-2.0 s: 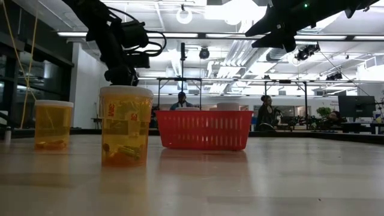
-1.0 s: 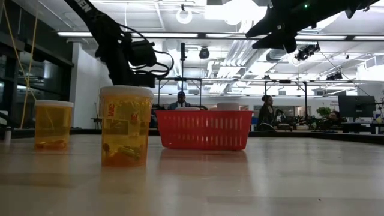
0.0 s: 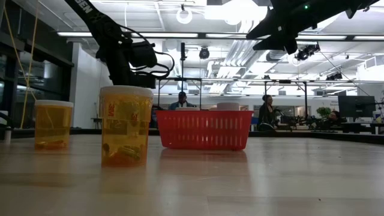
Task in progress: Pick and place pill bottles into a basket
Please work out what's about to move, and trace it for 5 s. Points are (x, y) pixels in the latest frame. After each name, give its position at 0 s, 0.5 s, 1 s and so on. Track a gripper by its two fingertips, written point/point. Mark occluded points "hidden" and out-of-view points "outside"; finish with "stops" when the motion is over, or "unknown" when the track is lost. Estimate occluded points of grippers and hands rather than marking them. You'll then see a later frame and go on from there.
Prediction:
amber pill bottle with white cap: hidden hidden hidden (159, 88) (180, 61) (183, 59) (185, 63) (182, 77) (180, 91) (177, 97) (180, 115)
robot's left gripper: (141, 124)/(139, 126) (141, 124)/(139, 126) (141, 119)/(139, 120) (167, 89)/(166, 87) (186, 59)/(186, 51) (190, 47)/(187, 35) (195, 71)/(192, 61) (195, 80)/(191, 72) (189, 93)/(185, 87) (188, 100)/(182, 95) (189, 100)/(181, 95)
robot's right gripper: (246, 38)/(252, 49) (246, 38)/(252, 49) (246, 38)/(252, 48) (248, 43)/(255, 52) (250, 48)/(258, 56) (250, 49)/(259, 57) (251, 52)/(260, 60) stops

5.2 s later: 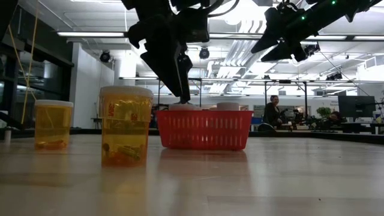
robot's left gripper: (189, 101)/(180, 96) (141, 102)/(133, 92) (101, 69)/(95, 52) (87, 51)/(77, 35) (68, 78)/(48, 70) (67, 91)/(44, 85) (68, 98)/(43, 93) (67, 111)/(42, 108) (72, 119)/(47, 117) (73, 119)/(48, 118) (73, 119)/(44, 119)

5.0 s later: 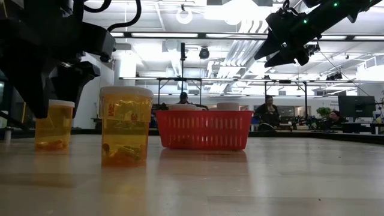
amber pill bottle with white cap: (54, 125) (53, 124) (74, 107) (121, 73) (176, 53) (198, 61) (200, 67) (195, 83) (203, 96) (216, 97) (213, 99)
robot's left gripper: (73, 119)/(44, 119) (70, 119)/(46, 119) (80, 108)/(58, 105) (134, 71)/(126, 61) (178, 53)/(177, 43) (198, 62)/(198, 51) (206, 68)/(207, 58) (205, 75)/(206, 66) (212, 70)/(213, 63) (210, 70)/(210, 64) (210, 50)/(208, 38)

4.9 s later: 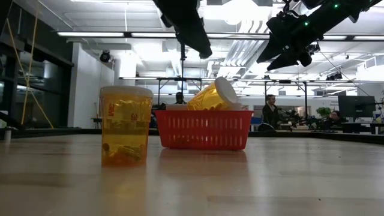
amber pill bottle with white cap: (213, 99) (213, 99) (213, 99) (213, 99) (211, 105) (204, 125) stops
robot's left gripper: (211, 56)/(209, 46) (205, 55)/(199, 43) (199, 73)/(197, 69) (199, 90)/(196, 87) (199, 93)/(198, 93) (200, 93)/(198, 92) (173, 93)/(166, 82) (158, 61)/(137, 24) (151, 52)/(126, 12) (145, 77)/(126, 41) (144, 105)/(124, 86)

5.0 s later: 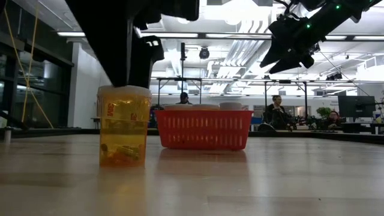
amber pill bottle with 3M tape: (124, 126) (124, 126) (124, 126) (124, 125) (122, 124) (141, 103) (163, 72) (173, 66) (178, 71) (174, 85) (179, 91)
robot's left gripper: (144, 105)/(124, 86) (142, 118)/(112, 106) (142, 128)/(108, 121) (143, 128)/(109, 121) (143, 128)/(114, 123) (152, 107)/(131, 100) (179, 66)/(167, 56) (175, 72)/(165, 65) (182, 75)/(174, 69) (176, 89)/(167, 86) (181, 95)/(172, 92)

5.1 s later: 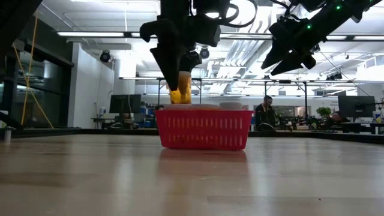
amber pill bottle with 3M tape: (181, 91) (176, 93) (180, 97) (181, 119) (182, 124) stops
robot's left gripper: (184, 95)/(174, 92) (178, 96)/(168, 93) (189, 96)/(180, 94) (192, 96)/(185, 94) (227, 38)/(228, 37) (202, 1)/outside outside (125, 21)/(125, 20) (107, 38)/(106, 36) (97, 45)/(96, 44) (93, 45)/(92, 43)
robot's right gripper: (262, 69)/(271, 75) (262, 69)/(271, 75) (262, 69)/(271, 75) (262, 69)/(271, 75) (261, 55)/(264, 64) (286, 15)/(285, 16) (297, 21)/(297, 21) (298, 44)/(298, 44) (303, 36)/(303, 36) (299, 40)/(299, 40) (298, 47)/(298, 47)

